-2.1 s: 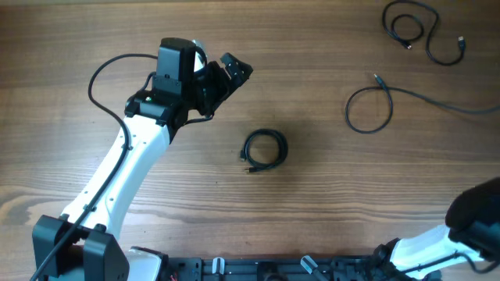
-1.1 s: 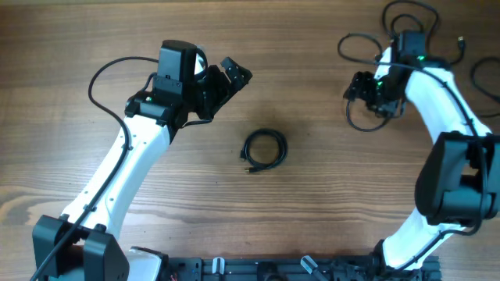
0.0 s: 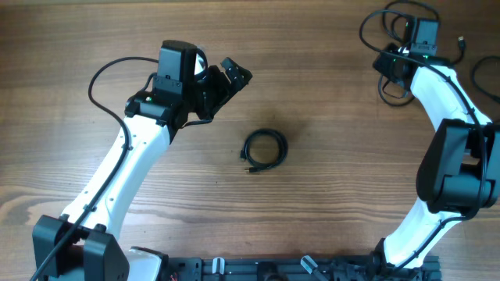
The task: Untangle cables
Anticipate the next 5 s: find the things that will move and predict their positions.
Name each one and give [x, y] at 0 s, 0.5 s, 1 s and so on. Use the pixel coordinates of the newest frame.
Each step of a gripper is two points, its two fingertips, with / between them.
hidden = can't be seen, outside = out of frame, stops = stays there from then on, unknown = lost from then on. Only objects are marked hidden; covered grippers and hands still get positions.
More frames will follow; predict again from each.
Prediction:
robot's left gripper: [225, 99]/[250, 75] [225, 99]/[250, 75] [225, 99]/[250, 75] [225, 99]/[250, 75] [225, 99]/[250, 75] [225, 99]/[250, 76] [223, 106]/[248, 82] [197, 150]/[226, 135] [234, 161]/[251, 155] [247, 162]/[251, 160] [249, 156]/[250, 156]
robot's right gripper: [387, 64]/[387, 64] [374, 57]/[398, 74] outside [482, 105]/[485, 110] [480, 97]/[489, 114] [464, 49]/[477, 87] [281, 123]/[311, 130] [279, 123]/[310, 130] [289, 137]/[306, 141] [290, 144]/[302, 147] [289, 147]/[297, 149]

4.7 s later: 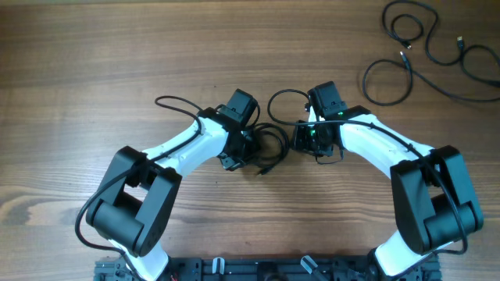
short coiled black cable: [267, 147] [252, 139] [221, 136] [189, 139] [245, 137] [255, 136] [274, 140] [295, 138] [295, 119] [295, 112] [286, 113]
robot's left gripper: [253, 161]/[253, 161] [248, 149]/[248, 149] [266, 144]/[267, 144] [182, 136]/[182, 136] [232, 131]/[232, 131] [239, 127]/[239, 127] [243, 129]/[243, 129] [212, 123]/[215, 119] [214, 128]/[223, 117] [240, 141]/[254, 131] [198, 153]/[205, 148]
robot's right gripper: [291, 145]/[300, 148] [269, 148]/[275, 149] [267, 147]/[272, 149] [296, 118]/[305, 121] [273, 124]/[280, 126] [284, 120]/[296, 121] [281, 136]/[282, 136] [346, 107]/[346, 107] [318, 89]/[318, 89] [316, 88]/[316, 88] [328, 84]/[328, 84]

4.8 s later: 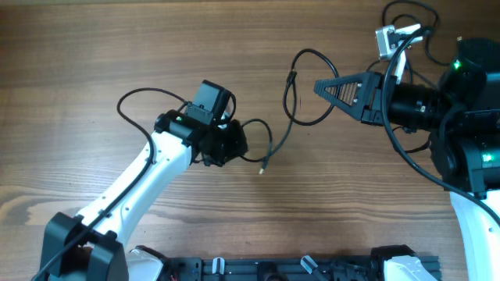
short coiled black cable: [291, 112] [278, 113] [395, 142] [409, 131] [428, 127] [441, 133] [452, 134] [448, 136] [443, 143] [439, 156] [437, 164]
robot's left gripper: [244, 151]/[249, 148] [171, 152]/[179, 144] [168, 154]/[179, 142] [172, 162]/[200, 136] stops
robot's right gripper: [316, 87]/[316, 87] [364, 82]/[364, 83] [419, 81]/[419, 82] [476, 88]/[476, 88] outside outside outside [453, 91]/[480, 119] [414, 119]/[428, 132] [413, 142]/[414, 142] [425, 115]/[434, 123]

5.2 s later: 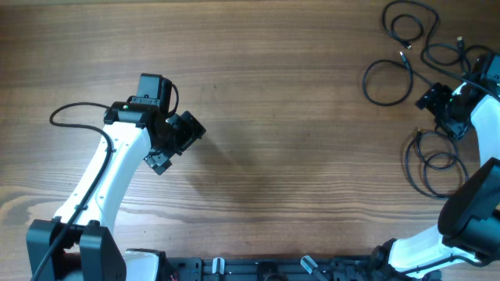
robot's right gripper: [421, 104]/[444, 124] [358, 107]/[387, 122] [330, 146]/[366, 156] [331, 145]/[366, 160] [333, 156]/[368, 172] [343, 156]/[378, 160] [356, 151]/[400, 144] [358, 143]/[403, 138] [362, 142]/[406, 142] [353, 145]/[396, 141] [353, 146]/[397, 140]

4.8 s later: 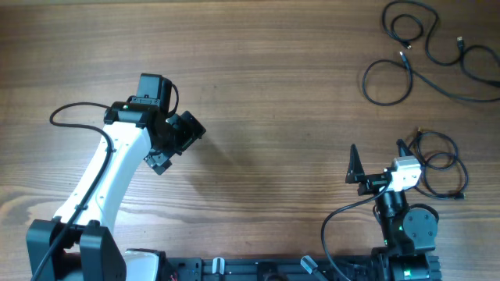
robot's left gripper: [172, 162]/[200, 136] [172, 162]/[200, 136] [172, 162]/[200, 136] [172, 162]/[200, 136] [171, 162]/[199, 136] [169, 153]/[197, 127] [160, 171]/[189, 144] [151, 171]/[183, 153] [151, 169]/[181, 154] [149, 171]/[179, 158] [154, 157]/[188, 155]

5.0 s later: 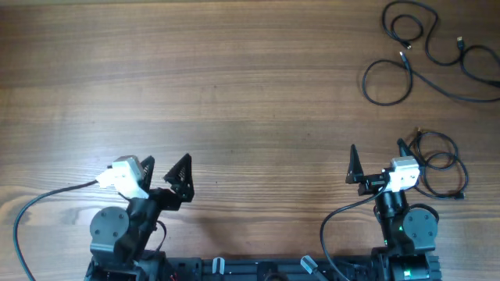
robot's left gripper: [154, 157]/[188, 155] [158, 150]/[193, 156] [152, 144]/[188, 150] [147, 138]/[186, 147] [138, 149]/[178, 149] stops

